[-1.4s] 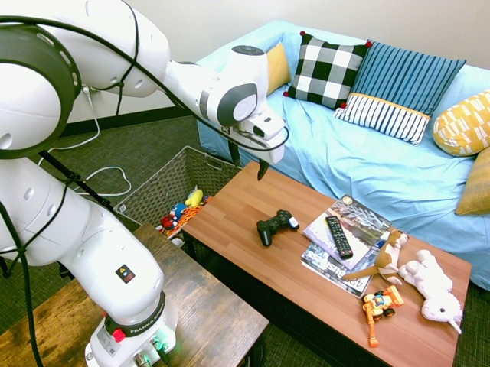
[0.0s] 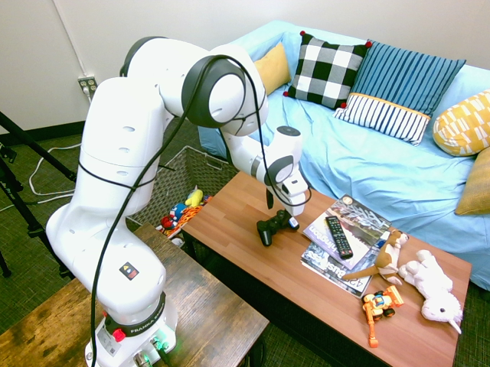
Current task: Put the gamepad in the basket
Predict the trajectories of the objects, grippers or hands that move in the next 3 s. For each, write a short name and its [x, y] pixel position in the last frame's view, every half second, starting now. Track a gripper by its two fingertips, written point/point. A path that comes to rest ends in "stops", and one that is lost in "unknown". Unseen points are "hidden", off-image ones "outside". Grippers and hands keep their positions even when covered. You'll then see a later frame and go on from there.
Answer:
black gamepad: [276, 226] [276, 226] [275, 224] [270, 199] [239, 169] [208, 165] [189, 181]
robot gripper: [270, 208]/[291, 222] [268, 217]/[288, 231] [268, 220]/[282, 230] [266, 196]/[276, 203] [235, 166]/[245, 173] [203, 162]/[214, 169] [184, 177]/[195, 184]

